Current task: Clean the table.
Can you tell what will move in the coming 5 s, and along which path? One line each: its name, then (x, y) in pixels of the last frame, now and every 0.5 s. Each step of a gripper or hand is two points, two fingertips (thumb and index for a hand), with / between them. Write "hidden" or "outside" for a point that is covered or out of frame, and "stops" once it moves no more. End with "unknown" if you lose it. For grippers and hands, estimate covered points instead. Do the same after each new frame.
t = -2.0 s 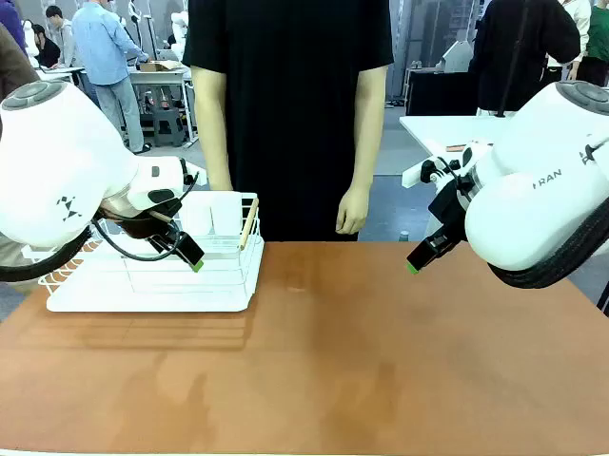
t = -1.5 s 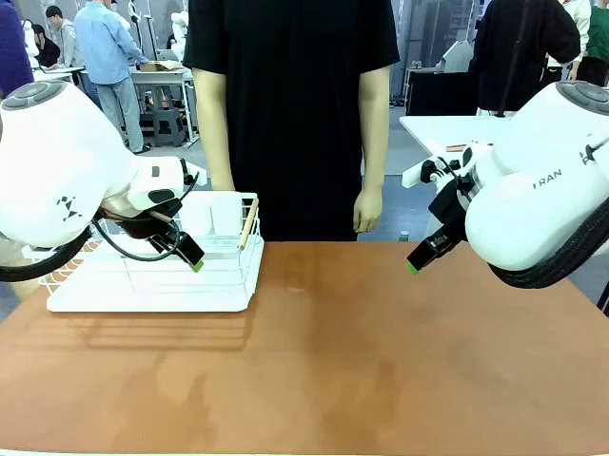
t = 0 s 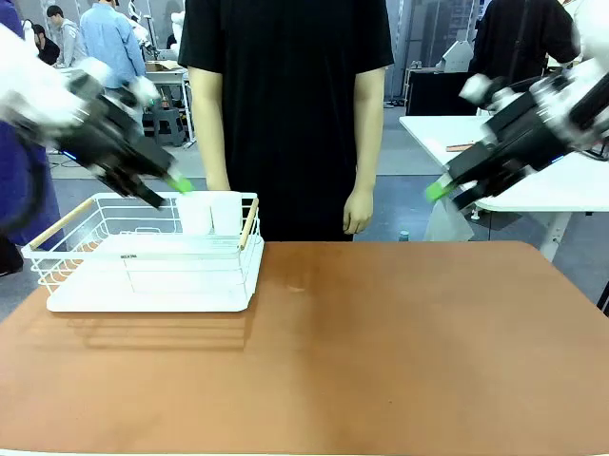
pink lint roller: (474, 146) (474, 146) (474, 146) (474, 146) (474, 146) (474, 146) (474, 146) (474, 147) (453, 147) (350, 136) (351, 151)
hand on the left: (229, 223)/(222, 234) (229, 223)/(222, 234) (228, 224)/(221, 234) (227, 226)/(220, 237) (238, 228)/(230, 240) (285, 234)/(282, 244) (360, 206)/(355, 216) (352, 206)/(346, 216) (317, 195)/(315, 204) (301, 146)/(302, 155) (274, 165)/(272, 175)
hand on the right: (344, 230)/(349, 234) (344, 230)/(349, 234) (343, 229)/(347, 233) (342, 225)/(345, 229) (345, 203)/(349, 207) (402, 168)/(412, 172) (445, 142)/(460, 142) (452, 146)/(464, 146) (450, 140)/(446, 148) (354, 129)/(355, 137) (356, 143)/(354, 155)
robot's left gripper: (190, 194)/(167, 205) (12, 95)/(28, 151) outside outside outside stops
robot's right gripper: (457, 205)/(432, 195) (553, 174)/(565, 118) (600, 196)/outside (607, 195)/outside outside stops

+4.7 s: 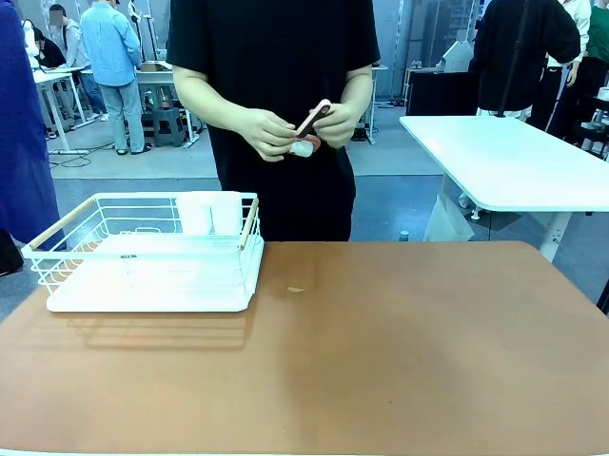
pink lint roller: (308, 132) (379, 163) (420, 181) (427, 183) (421, 180) stops
hand on the left: (295, 126)/(297, 136) (260, 190)/(256, 201) (244, 216)/(236, 228) (239, 218)/(232, 230) (231, 220)/(224, 231) (225, 220)/(217, 232) (225, 220)/(218, 232) stops
hand on the right: (315, 124)/(319, 133) (384, 156)/(377, 169) (426, 174)/(417, 188) (433, 175)/(423, 190) (427, 171)/(416, 188) (423, 169)/(413, 186) stops
robot's right gripper: outside outside outside outside outside outside (584, 163)/(570, 101) (514, 173)/(495, 117) (483, 184)/(462, 132) (465, 199)/(446, 149) (461, 205)/(446, 155)

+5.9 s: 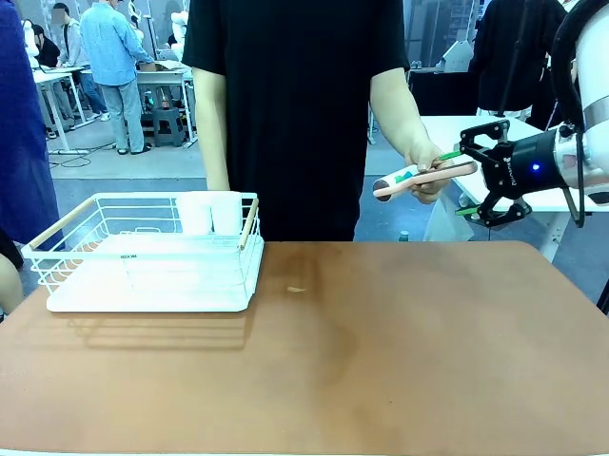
hand on the left: (229, 220)/(222, 232) (229, 220)/(221, 232) (229, 220)/(221, 232) (228, 220)/(221, 232) (228, 220)/(221, 232) (227, 221)/(220, 233) (225, 222)/(217, 234) (223, 223)/(215, 235) (194, 221)/(190, 235) (147, 218)/(149, 236) (99, 214)/(107, 237)
hand on the right: (422, 170)/(411, 186) (423, 170)/(411, 186) (423, 169)/(412, 186) (423, 169)/(412, 187) (423, 171)/(412, 189) (415, 193)/(409, 213) (365, 227)/(369, 234) (341, 235)/(346, 241) (316, 237)/(322, 247) (291, 233)/(297, 252) (267, 229)/(272, 258)
robot's right gripper: (457, 210)/(444, 160) (454, 206)/(441, 157) (446, 200)/(435, 156) (438, 189)/(433, 169) (436, 183)/(433, 172) stops

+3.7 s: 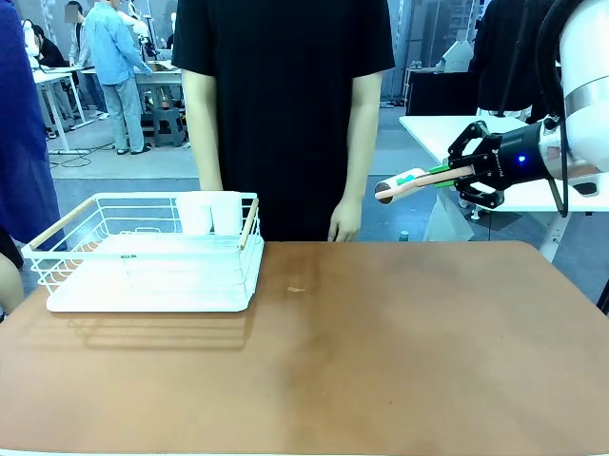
pink lint roller: (417, 183) (417, 183) (417, 183) (417, 183) (417, 183) (417, 183) (415, 183) (407, 181) (399, 180) (377, 190) (341, 214)
white wire dish rack: (149, 254) (149, 254) (149, 254) (149, 254) (192, 231) (234, 209) (268, 189) (269, 176) (270, 164) (275, 157) (285, 159)
hand on the left: (223, 223)/(215, 235) (175, 220)/(173, 236) (128, 216)/(132, 237) (80, 213)/(90, 237) (118, 199)/(127, 222) (156, 186)/(163, 206) (187, 173)/(192, 192) (187, 164)/(193, 182) (188, 155)/(194, 172) (195, 146)/(201, 165) (208, 141)/(214, 163)
hand on the right: (330, 239)/(337, 243) (306, 235)/(312, 249) (281, 231)/(287, 255) (257, 227)/(262, 260) (295, 216)/(297, 244) (334, 205)/(332, 228) (364, 193)/(359, 212) (361, 178)/(356, 196) (358, 164)/(353, 181) (358, 152)/(353, 170) (362, 146)/(357, 166)
robot's right gripper: (437, 184)/(434, 173) (437, 184)/(434, 173) (437, 184)/(434, 173) (437, 184)/(434, 173) (437, 184)/(434, 173) (437, 184)/(434, 173) (437, 184)/(434, 173) (437, 184)/(434, 173) (437, 182)/(433, 171) (392, 188)/(386, 180) (362, 201)/(356, 194)

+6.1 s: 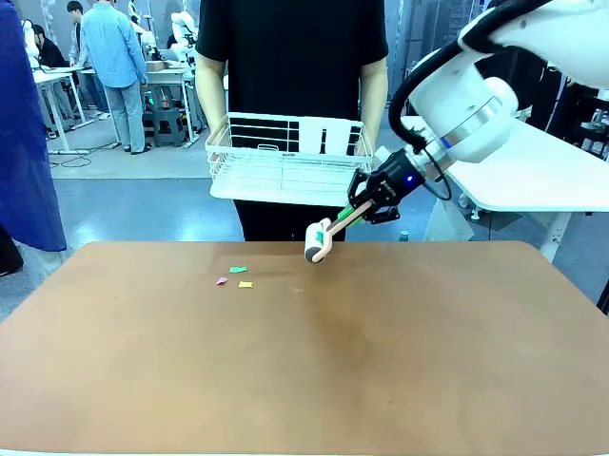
pink lint roller: (329, 234) (312, 256) (303, 261) (278, 268) (234, 271) (207, 272) (232, 239) (298, 221) (331, 223) (329, 230) (326, 236)
pink paper scrap: (222, 281) (222, 281) (222, 281) (222, 281) hidden (187, 274) (217, 243) (284, 224) (317, 226) (316, 233) (315, 240)
robot's right gripper: (346, 226)/(340, 220) (330, 247)/(324, 241) (320, 251)/(314, 245) (296, 262)/(290, 256) (252, 265)/(246, 259) (222, 265)/(215, 259) (231, 251)/(224, 245) (324, 205)/(317, 198) (364, 212)/(357, 206) (354, 219)/(347, 214) (344, 225)/(337, 220)

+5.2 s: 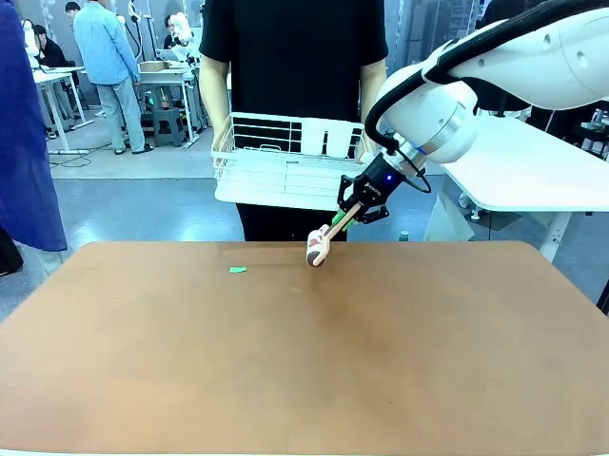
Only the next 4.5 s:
pink lint roller: (325, 238) (315, 249) (297, 255) (266, 256) (236, 257) (219, 256) (217, 242) (242, 224) (314, 221) (439, 233)
green paper scrap: (238, 270) (238, 270) (235, 268) (227, 264) (220, 260) (211, 257) (208, 246) (232, 229) (302, 228) (425, 241)
pink paper scrap: (314, 242) (303, 253) (296, 259) hidden hidden hidden hidden hidden hidden hidden
robot's right gripper: (342, 229)/(335, 224) (332, 243)/(325, 239) (313, 246)/(307, 241) (272, 248)/(265, 244) (243, 248)/(236, 243) (229, 250)/(221, 246) (231, 226)/(223, 221) (243, 210)/(235, 206) (338, 195)/(329, 193) (478, 226)/(467, 225)

